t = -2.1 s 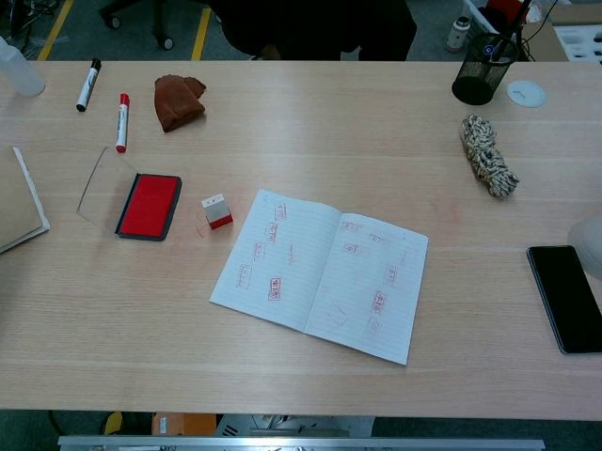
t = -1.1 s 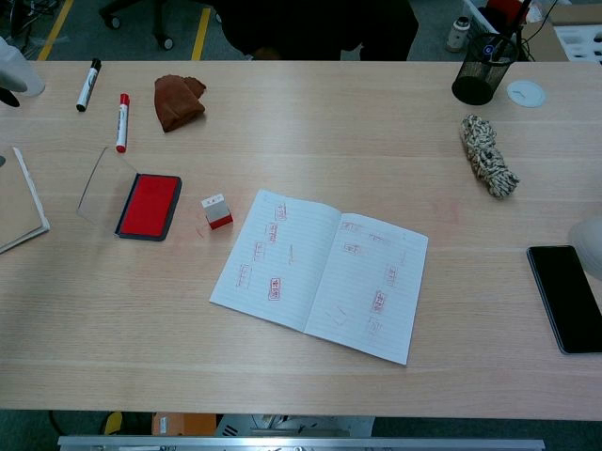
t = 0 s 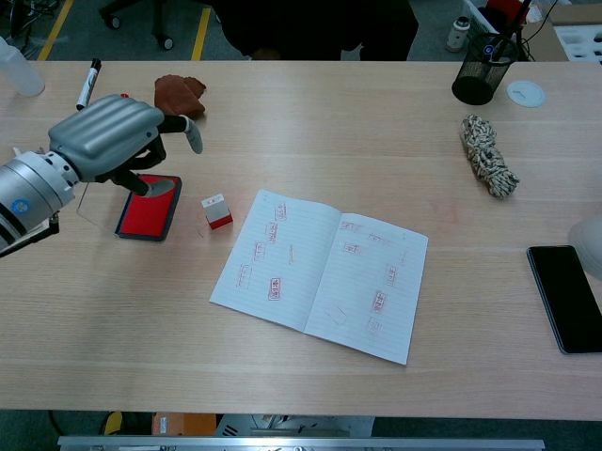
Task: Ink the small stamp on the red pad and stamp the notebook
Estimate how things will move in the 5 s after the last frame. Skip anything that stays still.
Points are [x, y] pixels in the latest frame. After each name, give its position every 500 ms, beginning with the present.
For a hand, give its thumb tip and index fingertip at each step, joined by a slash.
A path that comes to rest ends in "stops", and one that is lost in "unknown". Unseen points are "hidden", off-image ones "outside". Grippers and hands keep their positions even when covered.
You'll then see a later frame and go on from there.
small white and red stamp: [217, 211] [217, 211] [217, 211] [215, 209] [214, 209] [214, 209] [214, 209] [214, 210] [214, 212] [202, 201] [166, 184]
silver robot hand: [172, 184]/[199, 151] [213, 199]/[243, 165] [213, 212]/[241, 179] [206, 209]/[233, 178] [203, 209]/[223, 185] [204, 210]/[218, 194] [207, 213]/[220, 198] [207, 212]/[219, 200] [207, 212]/[216, 203] [193, 198]/[202, 191] [155, 180]/[166, 173]

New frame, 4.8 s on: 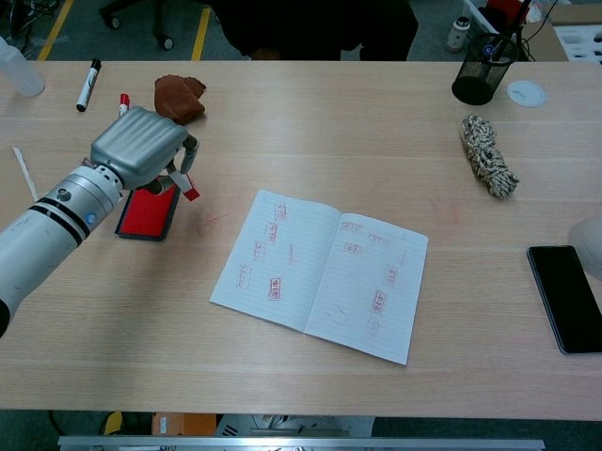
small white and red stamp: [184, 183] [148, 186] [150, 192] [152, 193] [157, 192] [158, 192] [160, 176] [217, 205] [256, 229] [275, 248] [281, 250]
silver robot hand: [173, 180]/[183, 172] [138, 182]/[149, 175] [141, 189]/[151, 183] [143, 190]/[154, 183] [148, 191]/[159, 185] [150, 191]/[160, 185] [149, 174]/[160, 166] [204, 203]/[218, 195] [244, 228]/[259, 221] [265, 245]/[281, 238] [271, 248]/[287, 242]

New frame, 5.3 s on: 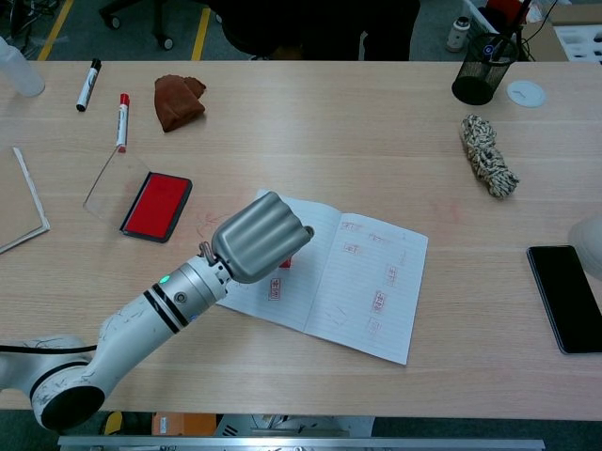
small white and red stamp: [283, 250] [285, 252] [285, 252] [284, 247] [285, 227] [298, 221] [295, 224] [296, 229] [296, 230] [277, 210] [243, 193]
silver robot hand: [273, 248]/[289, 242] [276, 251]/[292, 246] [276, 251]/[292, 247] [274, 246]/[291, 242] [273, 224]/[290, 218] [287, 218]/[304, 213] [286, 221]/[302, 216] [287, 227]/[303, 223] [288, 227]/[304, 225] [268, 207]/[284, 202] [232, 190]/[247, 184]

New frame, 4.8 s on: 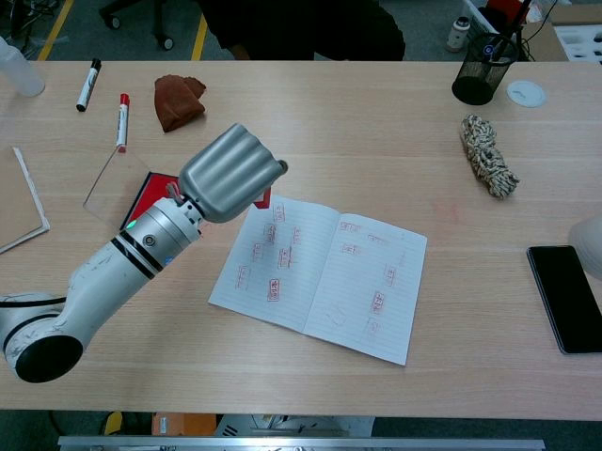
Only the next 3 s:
small white and red stamp: [259, 189] [220, 198] [208, 203] stops
silver robot hand: [247, 186]/[263, 179] [208, 195]/[223, 190] [197, 200]/[216, 193] [182, 190]/[211, 170] [112, 164]/[139, 128] [39, 147]/[55, 109] outside

